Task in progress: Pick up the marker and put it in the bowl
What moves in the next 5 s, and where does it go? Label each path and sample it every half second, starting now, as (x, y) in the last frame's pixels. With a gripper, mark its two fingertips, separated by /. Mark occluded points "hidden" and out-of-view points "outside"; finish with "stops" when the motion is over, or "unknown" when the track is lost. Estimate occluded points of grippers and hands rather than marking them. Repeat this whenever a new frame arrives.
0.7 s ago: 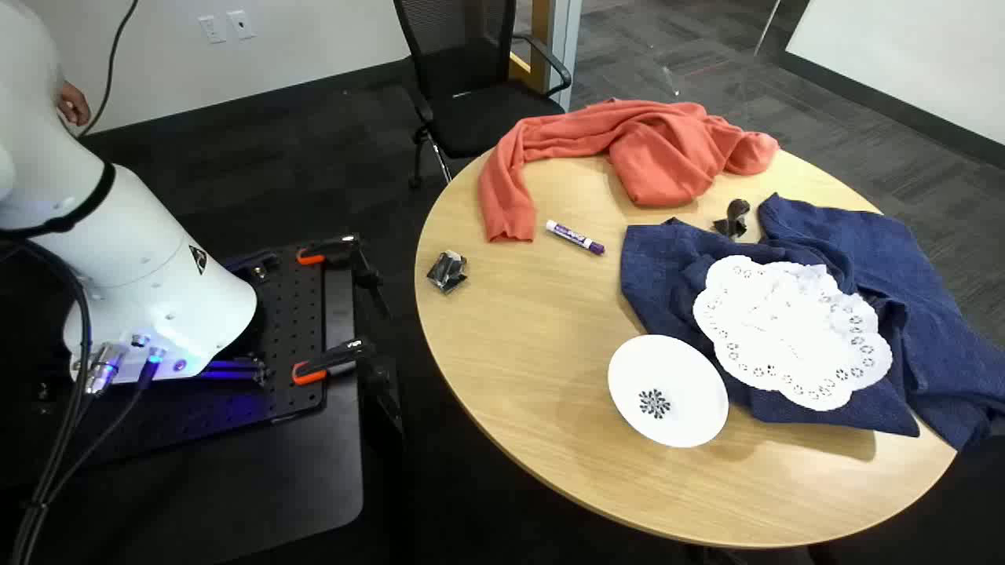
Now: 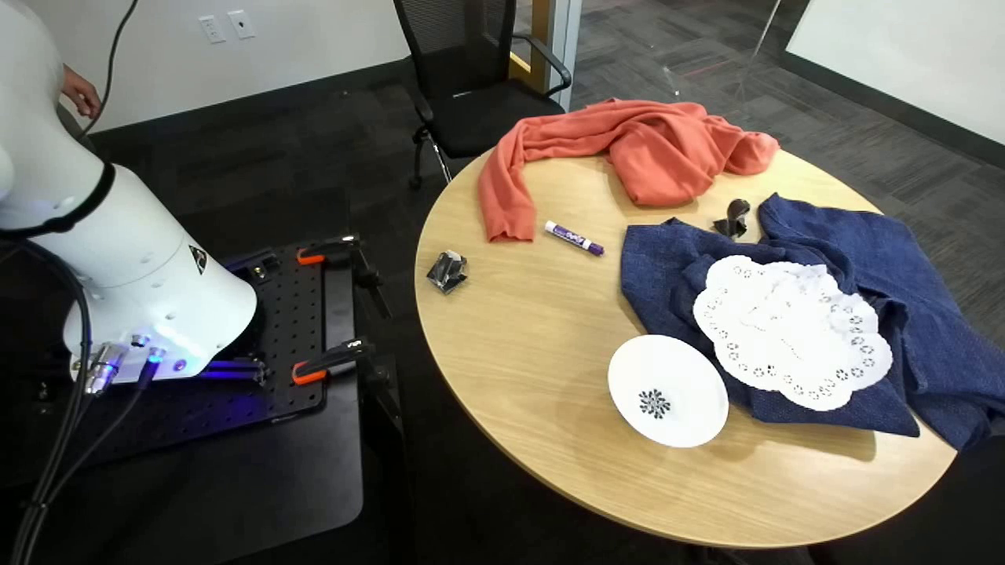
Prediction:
gripper: outside (450, 20)/outside (516, 78)/(518, 37) (549, 124)/(562, 88) (562, 154)/(577, 120) (563, 155)/(578, 121) (564, 193)/(582, 161) (569, 217)/(589, 187) (570, 233)/(589, 204) (574, 245)/(592, 216) (575, 252)/(590, 229)

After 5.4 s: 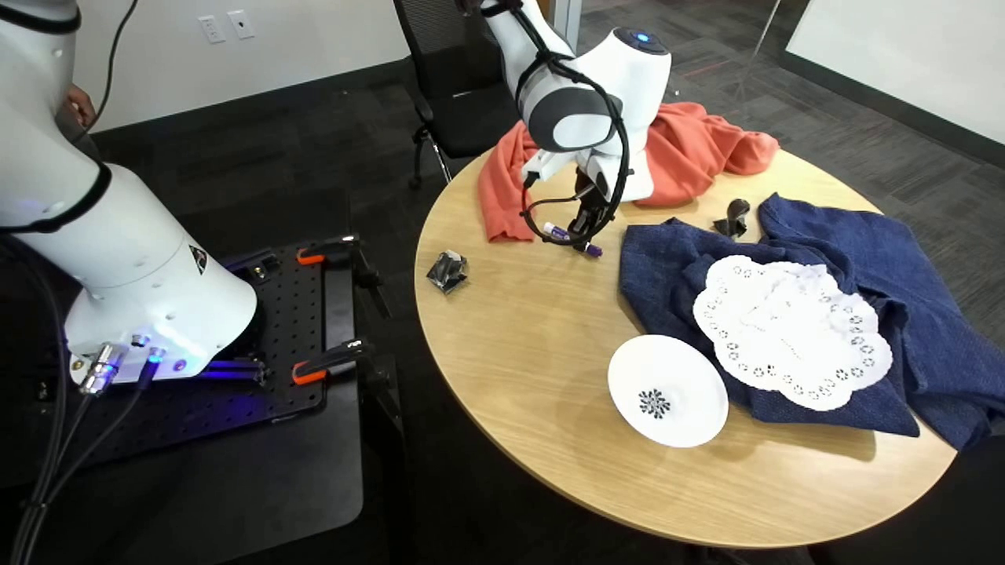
purple and white marker: (573, 240) (575, 239) (604, 226) (618, 234) (620, 240) (633, 262) (667, 315) (701, 367) (685, 395) (659, 411) (669, 408)
gripper: (579, 250)/(585, 241) (582, 248)/(586, 242) (610, 231)/(615, 224) (629, 245)/(637, 238) (624, 244)/(632, 238) (641, 262)/(650, 256) (691, 328)/(702, 321) (710, 379)/(723, 374) (696, 400)/(712, 395) (682, 397)/(735, 381) (684, 366)/(750, 345)

